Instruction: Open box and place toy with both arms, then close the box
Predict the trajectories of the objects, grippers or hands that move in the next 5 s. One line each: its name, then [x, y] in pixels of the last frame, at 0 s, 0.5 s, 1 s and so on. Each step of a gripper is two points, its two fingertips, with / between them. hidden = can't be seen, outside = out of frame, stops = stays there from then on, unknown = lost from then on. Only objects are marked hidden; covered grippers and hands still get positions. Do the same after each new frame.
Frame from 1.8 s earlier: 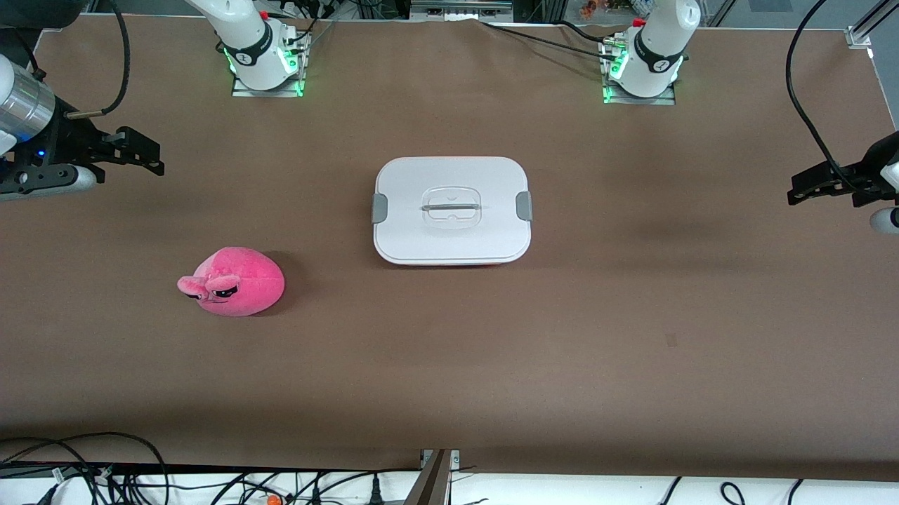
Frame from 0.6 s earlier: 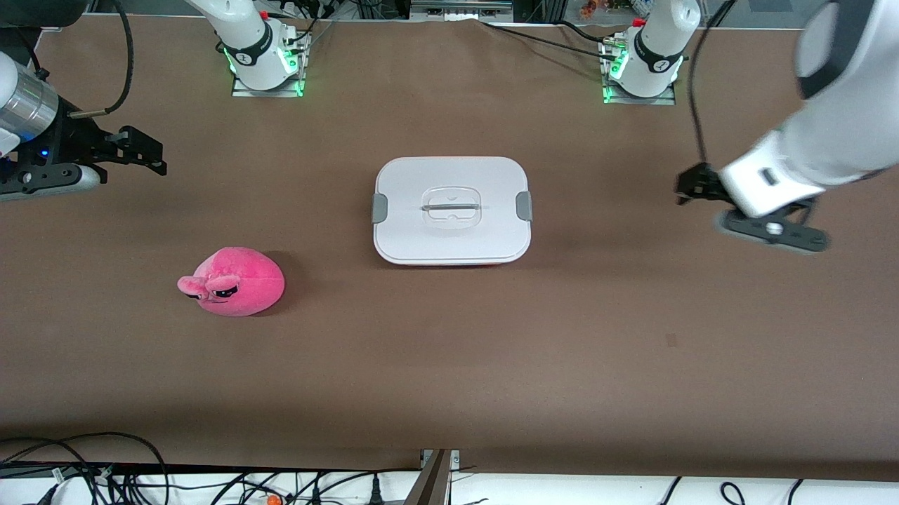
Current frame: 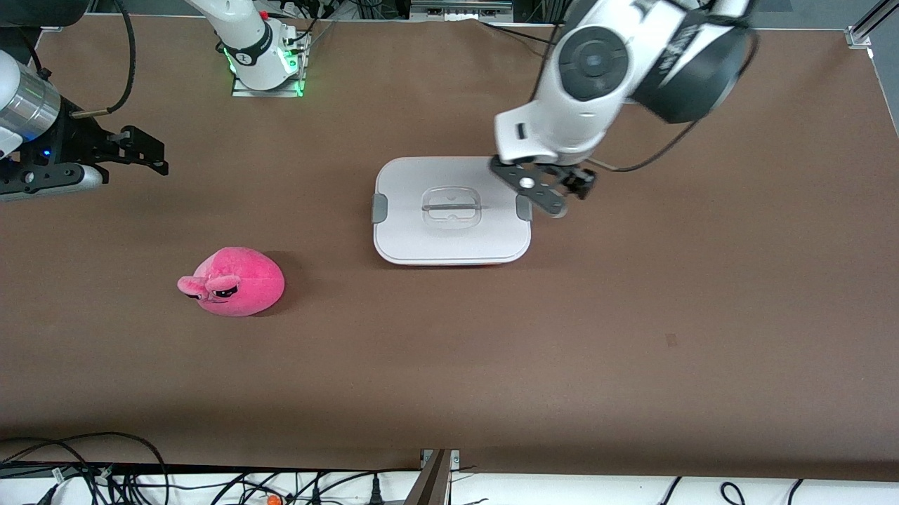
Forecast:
white box lid: [452, 210] [452, 210] [452, 210] [452, 210] [452, 209] [452, 206] [456, 206] [468, 206] [558, 231] [670, 262] [752, 265]
robot's left gripper: [525, 162]/[566, 190] [451, 169]/[477, 203] [439, 183]/[455, 219] [444, 188]/[458, 224] [448, 190]/[456, 212] [451, 187]/[454, 199] [452, 192]/[453, 195] [461, 185]/[462, 187] [542, 219]/[543, 222] [680, 249]/[681, 252] [775, 254]/[776, 258]
robot's right gripper: [110, 178]/[164, 170] [110, 178]/[164, 170] [110, 178]/[165, 170] [110, 178]/[165, 171] [110, 178]/[165, 171] [110, 178]/[165, 171] [110, 178]/[165, 171] [110, 178]/[165, 171] [111, 178]/[165, 171] [127, 200]/[179, 192] [161, 230]/[208, 224]

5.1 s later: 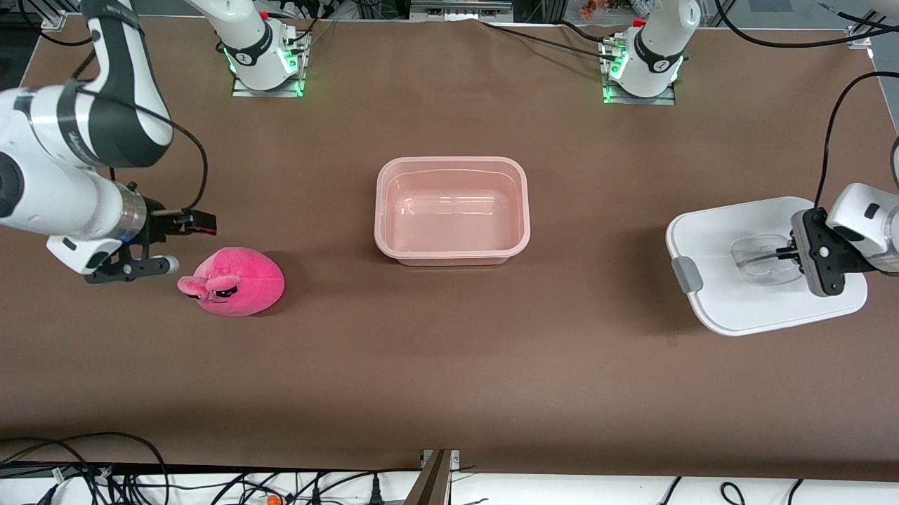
white box lid: [767, 265] [761, 254] [761, 252] [761, 252] [761, 252] [761, 252] [761, 252] [761, 252] [761, 252] [758, 252] [744, 252]
pink plush toy: [235, 282] [235, 282] [235, 282] [235, 282] [237, 276] [273, 244] [322, 220] [374, 209] [402, 206] [423, 206] [439, 212]
robot's right gripper: [165, 235]/[211, 229] [180, 256]/[222, 251] [192, 269]/[233, 265] [210, 270]/[229, 268] [218, 266]/[222, 266] [249, 241]/[253, 239] [310, 203]/[312, 199] [371, 190]/[372, 186] [412, 187]/[412, 183] [423, 193]/[423, 190] [445, 221]/[451, 197]

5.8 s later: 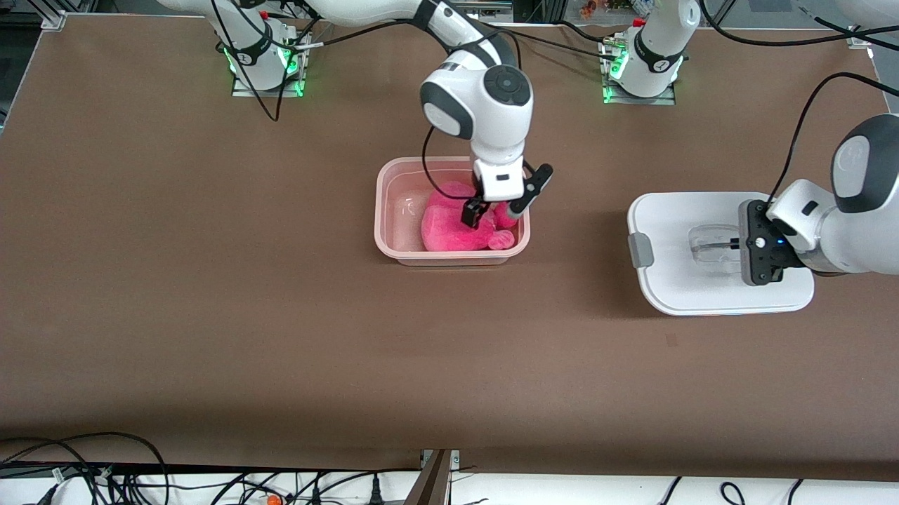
white box lid: [721, 252] [645, 237] [569, 222] [501, 210] [475, 212] [463, 208] [456, 207] stops
robot's left gripper: [738, 243]/[738, 247] [703, 240]/[703, 244] [591, 214]/[591, 218] [496, 197]/[496, 200] [472, 201]/[472, 204] [463, 194]/[463, 197] [455, 193]/[456, 196] stops
robot's right gripper: [473, 225]/[497, 197] [371, 245]/[414, 219] [264, 213]/[315, 195] [177, 175]/[229, 164] [141, 179]/[193, 172] [135, 182]/[188, 176] [133, 185]/[187, 179] stops

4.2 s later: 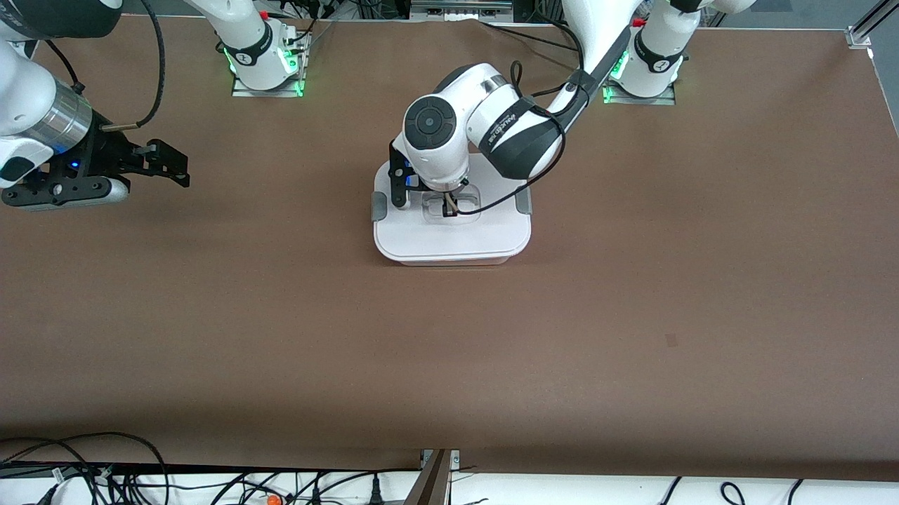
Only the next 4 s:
robot's left gripper: [452, 195]/[452, 198] [453, 194]/[453, 197] [453, 193]/[453, 196] [454, 194]/[454, 197] [459, 184]/[461, 208] [485, 203]/[494, 246] [605, 251]/[635, 296] [774, 236]/[834, 274] [797, 207]/[861, 220]

